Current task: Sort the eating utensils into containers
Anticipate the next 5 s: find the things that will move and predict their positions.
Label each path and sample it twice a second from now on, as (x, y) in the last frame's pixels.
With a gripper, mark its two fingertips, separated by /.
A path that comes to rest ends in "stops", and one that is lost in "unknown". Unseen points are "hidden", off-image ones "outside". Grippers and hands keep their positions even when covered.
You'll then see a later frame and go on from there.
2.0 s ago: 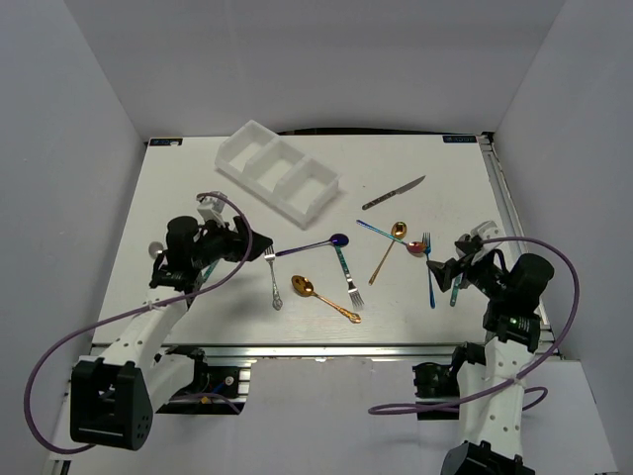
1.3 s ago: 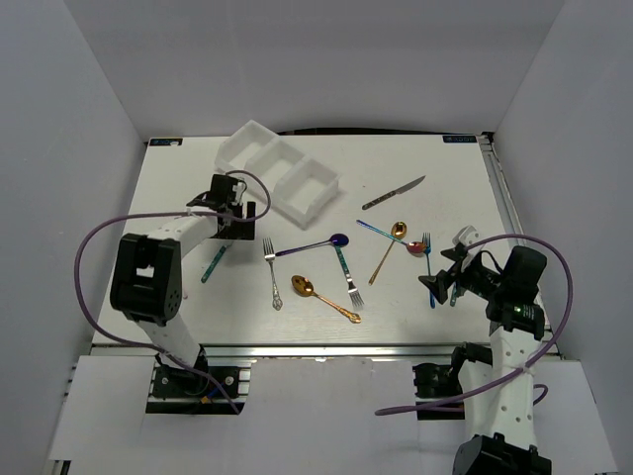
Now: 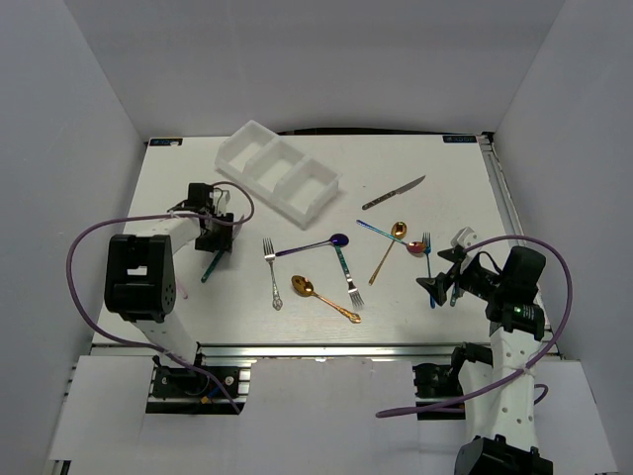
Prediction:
green-handled knife: (223, 248) (225, 249) (229, 237) (263, 179) (291, 134) (264, 114) (243, 123) (250, 134) stops
robot's left gripper: (214, 250)/(231, 250) (223, 250)/(226, 251) (224, 243)/(227, 243) (263, 180)/(265, 181) (296, 138)/(299, 139) (250, 115)/(253, 116) (239, 129)/(242, 129) (229, 138)/(253, 141) (250, 112)/(278, 112) (251, 197)/(276, 199) (255, 220)/(278, 227)
robot's right gripper: (417, 277)/(437, 253) (417, 277)/(437, 253) (417, 277)/(437, 253) (417, 277)/(437, 253) (417, 276)/(438, 252) (417, 276)/(437, 252) (416, 276)/(437, 252) (416, 276)/(436, 253) (420, 264)/(442, 246) (414, 253)/(439, 239) (400, 255)/(418, 235)

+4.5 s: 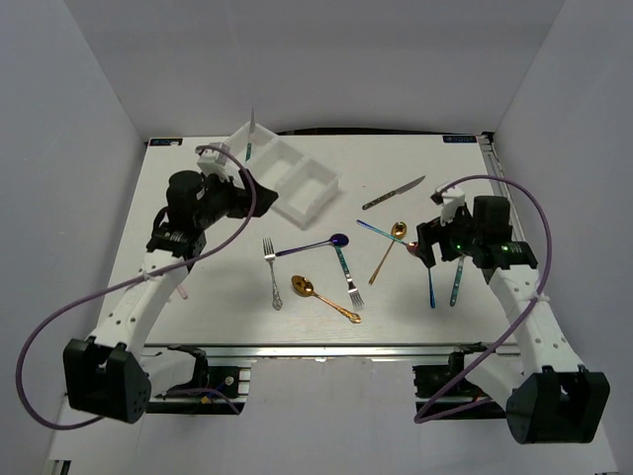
dark-handled knife: (394, 193) (394, 193) (394, 193) (394, 193) (394, 193) (394, 193) (394, 193) (400, 195) (401, 196) (404, 195) (401, 180)
robot's left gripper: (250, 192)/(276, 193) (255, 221)/(278, 227) (249, 216)/(274, 224) (245, 216)/(271, 223) (243, 218)/(269, 224) (242, 219)/(269, 224) (241, 219)/(268, 223) (241, 218)/(268, 223) (241, 218)/(267, 223) (249, 219)/(274, 226) (273, 227)/(290, 231)
robot's right gripper: (415, 251)/(441, 237) (404, 255)/(423, 236) (379, 231)/(400, 214) (370, 188)/(396, 184) (384, 191)/(411, 197) (384, 188)/(409, 195) (385, 191)/(405, 198) (397, 195)/(406, 198) (403, 197)/(406, 198) (404, 200)/(407, 200) (400, 183)/(403, 184)

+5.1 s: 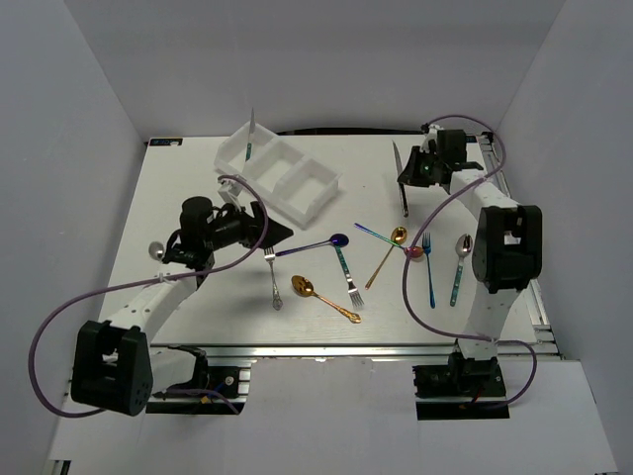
dark-handled knife: (401, 178) (383, 174) (364, 184) (356, 193) (347, 196) (320, 180) (259, 136) (241, 128) (246, 134) stops
robot's left gripper: (276, 228)/(292, 231) (317, 214)/(331, 214) (340, 188)/(352, 186) (345, 177)/(355, 176) (353, 174)/(353, 174) (328, 161)/(328, 161) (253, 89)/(253, 89) (235, 108)/(235, 108) (236, 109)/(248, 110) (242, 111)/(265, 112) (247, 162)/(274, 160)
robot's right gripper: (400, 179)/(402, 180) (380, 179)/(382, 179) (364, 187)/(366, 186) (355, 195)/(357, 193) (352, 201)/(354, 200) (358, 209)/(378, 184) (396, 217)/(398, 215) (392, 227)/(393, 224) (395, 226)/(397, 222) (407, 224)/(410, 218) (413, 226)/(421, 218)

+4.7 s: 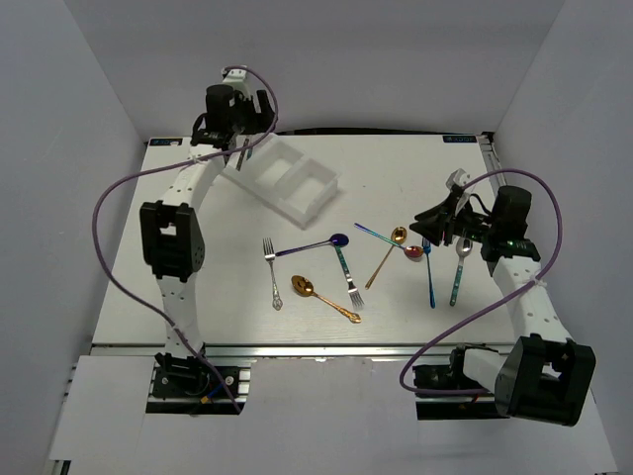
robot's left gripper: (251, 117)/(276, 117) (244, 195)/(270, 195) (255, 226)/(278, 227) (259, 227)/(281, 229) (258, 227)/(281, 229) (255, 232)/(279, 233) (252, 247)/(277, 245) (257, 262)/(282, 258) (254, 268)/(283, 264) (256, 263)/(286, 259) (259, 268)/(288, 266)
robot's right gripper: (409, 225)/(415, 216) (420, 231)/(430, 223) (427, 248)/(439, 237) (443, 254)/(459, 244) (441, 258)/(457, 250) (418, 248)/(433, 239) (409, 248)/(422, 233) (408, 253)/(422, 233) (410, 252)/(425, 232) stops

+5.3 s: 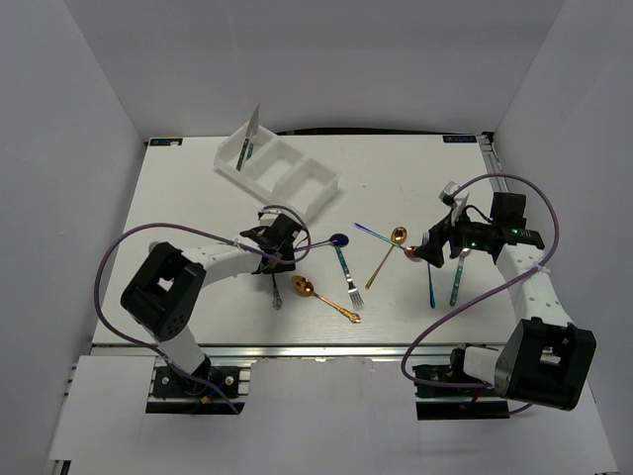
ornate silver fork: (273, 274) (277, 273) (270, 271) (273, 209) (277, 152) (280, 140) (280, 156) (277, 161) stops
robot's left gripper: (261, 267)/(283, 265) (272, 265)/(275, 265) (266, 268)/(266, 268) (275, 198)/(276, 198) (283, 143)/(283, 144) (283, 129)/(284, 130) (274, 149)/(289, 152) (254, 142)/(279, 142) (240, 205)/(264, 202) (236, 220)/(261, 220) (234, 218)/(260, 219)
robot's right gripper: (413, 251)/(429, 231) (415, 252)/(431, 233) (418, 251)/(435, 233) (419, 251)/(436, 233) (418, 250)/(434, 232) (418, 250)/(434, 232) (417, 254)/(433, 237) (423, 248)/(444, 231) (423, 245)/(449, 234) (419, 266)/(439, 258) (425, 272)/(436, 269)

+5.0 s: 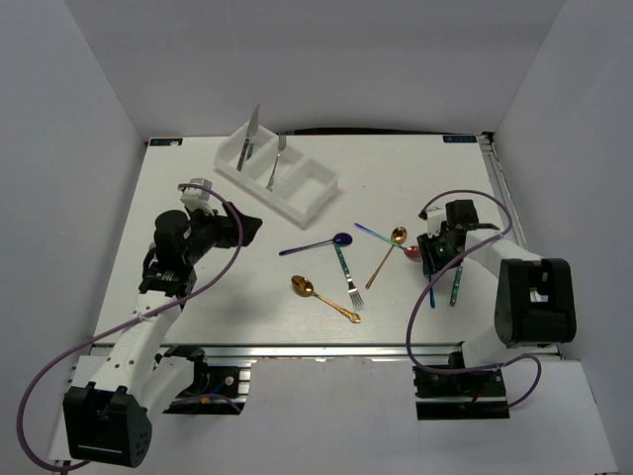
blue fork: (429, 269) (433, 262) (433, 239) (423, 211) (418, 205) (416, 212) (406, 220) (377, 217) (293, 148) (269, 140) (273, 153)
robot's left gripper: (234, 218)/(260, 219) (241, 219)/(265, 224) (294, 226)/(308, 230) (368, 209)/(382, 210) (403, 208)/(417, 210) (405, 204)/(418, 206) (418, 200)/(418, 200) (388, 204)/(388, 204) (275, 113)/(275, 113) (274, 128)/(274, 128) (274, 133)/(280, 134)
robot's right gripper: (425, 272)/(436, 269) (433, 268)/(433, 268) (432, 239)/(432, 239) (422, 210)/(422, 210) (420, 204)/(420, 204) (416, 215)/(416, 215) (407, 219)/(407, 219) (396, 234)/(416, 211) (396, 260)/(412, 234) (398, 263)/(414, 236) (403, 260)/(419, 234)

